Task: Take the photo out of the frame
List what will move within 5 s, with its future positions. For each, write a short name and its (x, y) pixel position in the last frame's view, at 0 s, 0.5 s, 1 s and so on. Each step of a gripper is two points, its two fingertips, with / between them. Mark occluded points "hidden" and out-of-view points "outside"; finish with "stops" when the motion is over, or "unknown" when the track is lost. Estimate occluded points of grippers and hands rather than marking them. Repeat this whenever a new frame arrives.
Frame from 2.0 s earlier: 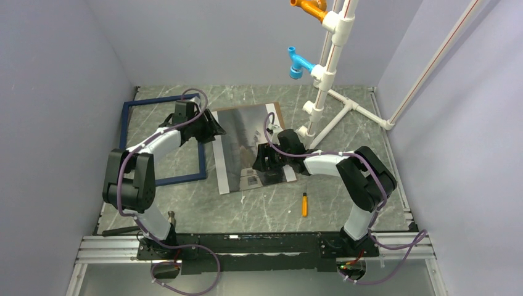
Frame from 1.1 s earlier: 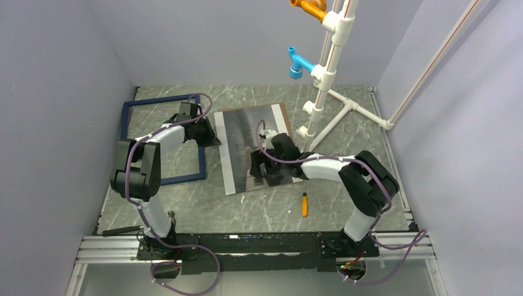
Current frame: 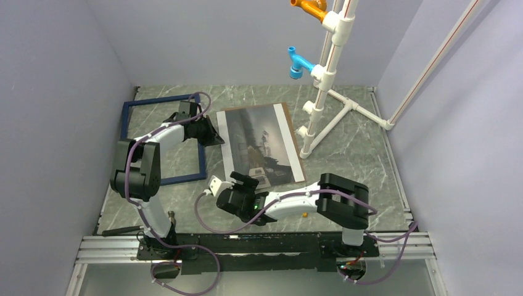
robot's left gripper: (224, 142)/(224, 142) (224, 141)/(224, 141) (213, 140)/(228, 130) (201, 163)/(213, 156) (218, 176)/(230, 168) (226, 173)/(237, 165) (227, 171)/(237, 164) (228, 171)/(239, 162) (228, 171)/(242, 161) (228, 171)/(245, 163) (229, 171)/(248, 165)
robot's right gripper: (237, 193)/(246, 176) (241, 185)/(244, 177) (242, 178)/(242, 178) (248, 160)/(248, 160) (257, 149)/(257, 149) stops

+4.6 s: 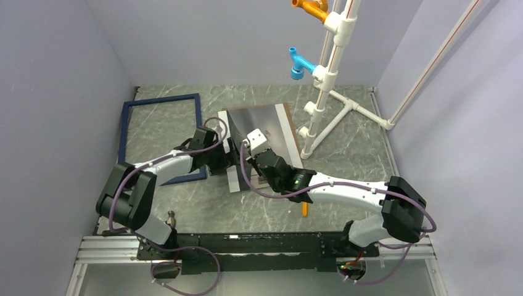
white-bordered photo print: (259, 146) (261, 146) (261, 146) (259, 147) (260, 146) (261, 146) (245, 143) (197, 132) (155, 119) (187, 123) (225, 129)
robot's left gripper: (229, 171)/(246, 164) (231, 168)/(250, 164) (233, 170)/(250, 166) (232, 174)/(238, 172) (232, 170)/(236, 169) (236, 170)/(236, 170) (223, 159)/(223, 159) (187, 154)/(187, 154) (158, 147)/(158, 147) (176, 128)/(176, 128) (222, 106)/(222, 106)
robot's right gripper: (257, 153)/(257, 153) (257, 153)/(257, 153) (257, 153)/(258, 152) (258, 154)/(258, 153) (258, 154)/(258, 153) (258, 154)/(258, 153) (254, 155)/(255, 155) (248, 162)/(249, 161) (240, 170)/(246, 165) (233, 168)/(254, 153) (265, 153)/(289, 143)

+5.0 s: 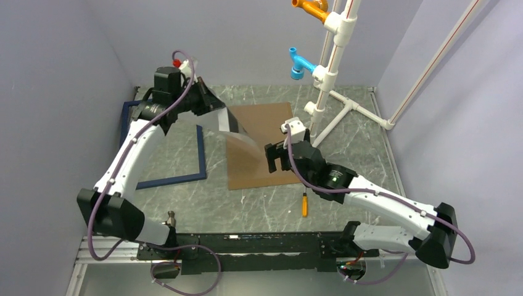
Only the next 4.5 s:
white-bordered photo print: (228, 129) (256, 126) (256, 150) (259, 154) (257, 144) stops
robot's left gripper: (225, 104)/(225, 104) (242, 118)/(242, 118) (229, 167)/(229, 167) (226, 173)/(226, 173) (230, 165)/(230, 165) (230, 163)/(231, 162) (218, 161)/(229, 155) (186, 139)/(206, 137) (157, 145)/(179, 144) (157, 146)/(180, 145)
robot's right gripper: (267, 153)/(291, 143) (273, 153)/(298, 144) (272, 155)/(296, 146) (272, 155)/(296, 146) (273, 156)/(297, 147) (273, 156)/(297, 147) (275, 155)/(299, 147) (296, 155)/(322, 153) (318, 161)/(343, 162) (320, 162)/(344, 163)

